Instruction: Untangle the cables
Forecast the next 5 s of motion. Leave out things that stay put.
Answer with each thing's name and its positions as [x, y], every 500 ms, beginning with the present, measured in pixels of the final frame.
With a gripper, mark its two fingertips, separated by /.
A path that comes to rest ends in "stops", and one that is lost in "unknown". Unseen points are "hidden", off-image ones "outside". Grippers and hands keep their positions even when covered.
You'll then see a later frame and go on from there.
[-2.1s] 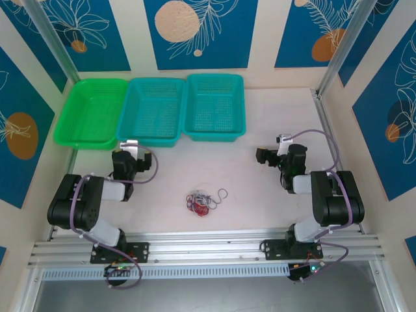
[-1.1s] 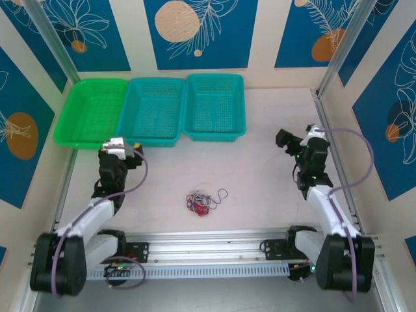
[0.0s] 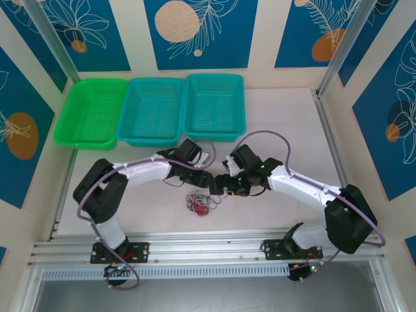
white cable: [202, 198] [200, 198] [199, 192] [199, 183] [195, 181] [202, 180] [202, 178] [194, 167] [175, 151] [152, 125] [124, 97]
white cable: [202, 200] [201, 201] [203, 196] [209, 188] [211, 186] [223, 177] [221, 173] [231, 176] [254, 178] [252, 177] [246, 175]
white cable: [200, 201] [199, 202] [202, 198] [209, 189] [213, 188] [226, 179] [224, 174] [235, 178] [258, 180] [255, 180] [248, 178]
black cable: [209, 200] [208, 201] [213, 200] [223, 194] [226, 191] [237, 181] [232, 175] [245, 181] [269, 187] [265, 187] [258, 183]
red cable: [200, 207] [199, 208] [202, 204] [208, 195] [213, 194] [226, 183] [224, 180] [234, 184] [254, 187] [251, 185] [244, 182]
black cable: [196, 202] [195, 203] [199, 198] [206, 189] [209, 188] [222, 178] [219, 175] [232, 178] [256, 180] [253, 180] [246, 177]
robot's left gripper: [200, 180]/[210, 183] [202, 190]/[202, 190] [194, 170]/[194, 170] [173, 164]/[173, 164] [156, 165]/[156, 165] [160, 179]/[171, 180] [185, 161]/[196, 174] [199, 166]/[199, 167] [154, 150]/[154, 150] [150, 109]/[150, 109] [96, 76]/[96, 76]
robot's right gripper: [211, 192]/[228, 192] [206, 197]/[224, 197] [215, 199]/[216, 199] [211, 183]/[226, 182] [213, 183]/[213, 183] [224, 170]/[224, 170] [219, 169]/[220, 169] [218, 169]/[219, 168] [265, 177]/[265, 177] [255, 175]/[256, 175] [248, 172]/[248, 172]

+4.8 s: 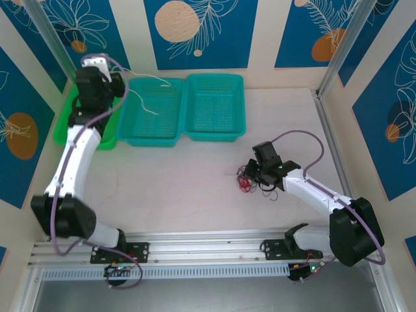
white cable: [139, 86] [102, 113] [87, 127] stops
white cable: [247, 175] [244, 174] [228, 173] [212, 175] [208, 176] [205, 175] [202, 174] [193, 168] [205, 177] [207, 174] [203, 171]
white cable: [249, 178] [247, 177] [230, 176] [214, 178] [212, 178] [210, 177] [206, 176] [216, 176] [225, 177] [223, 175] [220, 175]
black cable: [259, 184] [256, 182] [240, 179] [225, 179] [224, 179] [221, 180] [216, 182] [219, 185] [227, 188] [226, 185] [223, 184]
red cable: [245, 183] [243, 181] [229, 180] [213, 182] [212, 182] [208, 181] [201, 179] [211, 173] [219, 173] [217, 170] [213, 170]
black cable: [247, 178] [245, 176] [228, 175] [212, 177] [210, 178] [208, 177] [204, 177] [215, 177] [225, 180] [223, 177] [220, 178]
robot's left gripper: [116, 76]/[116, 76] [73, 94]/[80, 91] [103, 100]/[120, 94] [186, 158]/[198, 167] [195, 179]/[199, 185] [185, 168]/[185, 168] [182, 168]/[182, 168] [165, 162]/[165, 162] [159, 175]/[161, 175] [176, 163]/[186, 171] [208, 160]/[211, 163]
robot's right gripper: [249, 172]/[249, 172] [248, 172]/[248, 172] [237, 169]/[237, 169] [212, 173]/[212, 173] [209, 172]/[209, 172] [222, 170]/[224, 171] [214, 169]/[224, 168] [202, 169]/[210, 167] [228, 170]/[229, 170] [223, 164]/[223, 164] [216, 166]/[216, 166]

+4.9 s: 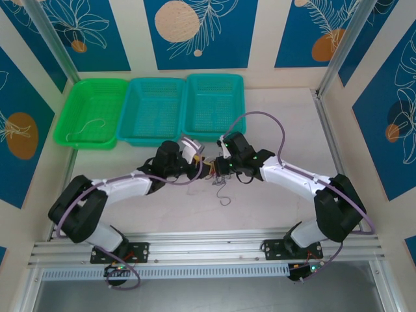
white cable: [203, 172] [200, 168] [194, 166] [190, 174] [178, 175] [177, 173] [177, 172] [183, 173] [197, 177] stops
white cable: [219, 175] [223, 175] [228, 177] [212, 185] [197, 177] [202, 175] [208, 173] [218, 173] [231, 176] [227, 174] [227, 175]
black cable: [222, 184] [227, 183] [233, 186] [213, 194] [191, 183] [198, 178] [205, 172] [216, 169] [229, 169] stops
red cable: [213, 170] [214, 170] [218, 168] [207, 175] [205, 172] [211, 174] [218, 175] [229, 177] [242, 179] [239, 178] [239, 179]
black cable: [219, 178] [224, 178] [229, 179] [213, 187] [198, 179] [204, 177] [210, 175] [220, 176] [232, 179] stops
robot's left gripper: [205, 159]/[212, 166] [198, 157]/[198, 157] [186, 160]/[186, 160] [186, 160]/[186, 160] [167, 155]/[167, 155] [152, 161]/[152, 161] [160, 167]/[161, 167] [141, 166]/[141, 166] [172, 171]/[182, 177] [205, 162]/[213, 178] [213, 173]/[213, 173]
robot's right gripper: [217, 166]/[217, 165] [222, 166]/[224, 166] [223, 164]/[231, 165] [205, 172]/[219, 168] [210, 174]/[218, 172] [244, 170]/[250, 171] [202, 161]/[216, 159] [239, 168]/[242, 168] [239, 169]/[239, 169] [234, 165]/[235, 165] [235, 166]/[235, 166]

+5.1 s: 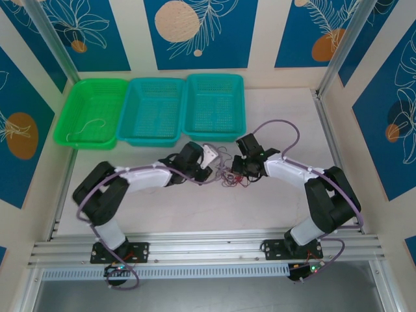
white cable: [200, 175] [179, 155] [179, 116] [178, 102] [169, 122] [166, 138] [186, 144] [186, 139] [170, 127] [120, 99] [98, 112]
white cable: [227, 175] [246, 177] [240, 179] stops
black cable: [227, 167] [247, 169] [240, 170] stops
red cable: [239, 179] [253, 183] [247, 182] stops
black cable: [229, 179] [246, 180] [240, 182] stops
robot's left gripper: [209, 169]/[209, 169] [186, 151]/[186, 151] [185, 110]/[185, 110] [177, 83]/[177, 83] [170, 83]/[170, 83] [148, 130]/[153, 130] [157, 138]/[168, 148] [192, 144]/[194, 147] [161, 98]/[161, 98] [94, 49]/[95, 49] [78, 87]/[91, 82]
robot's right gripper: [238, 169]/[238, 169] [257, 173]/[261, 176] [234, 162]/[250, 166] [185, 158]/[201, 152] [176, 150]/[178, 149] [194, 146]/[194, 146] [200, 146]/[200, 146] [197, 153]/[197, 153] [205, 158]/[213, 151] [215, 154]/[230, 150] [220, 156]/[235, 154]

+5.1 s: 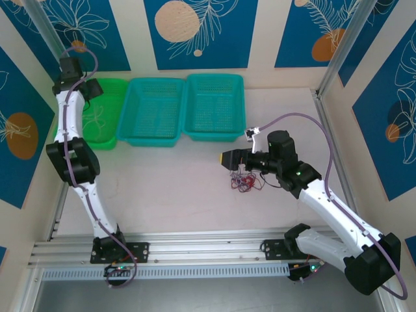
white cable: [240, 179] [240, 179] [235, 183] [216, 188] [198, 189] [197, 190] [189, 179] [176, 162] [164, 145] [142, 133] [118, 123]
black cable: [240, 171] [240, 171] [236, 175] [220, 181] [203, 182] [202, 182] [207, 180] [215, 178] [223, 175] stops
red cable: [248, 182] [248, 182] [245, 184] [228, 185] [208, 185] [206, 187] [213, 187] [224, 185] [235, 183] stops
black cable: [240, 182] [240, 182] [235, 185] [213, 190] [194, 191] [194, 192] [200, 190] [212, 187] [223, 183] stops
robot's left gripper: [82, 96]/[96, 90] [110, 94]/[124, 88] [204, 145]/[216, 148] [180, 153]/[193, 157] [188, 177]/[198, 182] [192, 183]/[199, 189] [196, 192]/[196, 192] [166, 160]/[166, 160] [164, 158]/[164, 158] [110, 93]/[110, 93] [91, 100]/[99, 94]
robot's right gripper: [220, 156]/[235, 154] [240, 150]/[257, 156] [241, 164]/[253, 172] [195, 178]/[201, 177] [214, 166]/[223, 165] [203, 180]/[212, 178] [201, 181]/[211, 181] [241, 175]/[241, 175] [227, 170]/[240, 172] [224, 159]/[245, 163] [229, 157]/[249, 162]

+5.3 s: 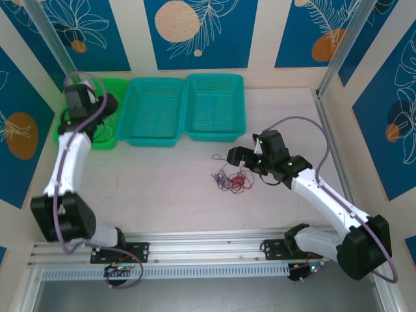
black cable: [224, 174] [218, 174] [212, 173] [205, 173] [218, 162] [226, 155] [213, 157] [224, 124] [233, 88] [230, 68] [219, 75]
red cable: [238, 182] [229, 183] [219, 185] [210, 186] [206, 184] [204, 183] [203, 183] [197, 180] [190, 178] [186, 179] [185, 179]
black cable: [225, 183] [217, 181] [209, 180] [201, 178] [195, 176] [192, 174] [193, 177] [179, 174] [165, 173] [158, 173] [159, 174]
robot's left gripper: [108, 105]/[114, 100] [185, 155]/[192, 156] [185, 167]/[195, 170] [199, 162]/[212, 178] [195, 172]/[199, 174] [179, 166]/[195, 175] [215, 152]/[225, 164] [187, 168]/[199, 171] [169, 172]/[186, 174] [163, 172]/[180, 172] [161, 172]/[180, 175]
robot's right gripper: [230, 157]/[250, 162] [220, 169]/[238, 173] [216, 172]/[216, 172] [204, 162]/[204, 162] [239, 129]/[239, 129] [247, 129]/[247, 129] [225, 127]/[225, 127] [268, 78]/[268, 78] [263, 13]/[263, 13] outside [208, 57]/[208, 57]

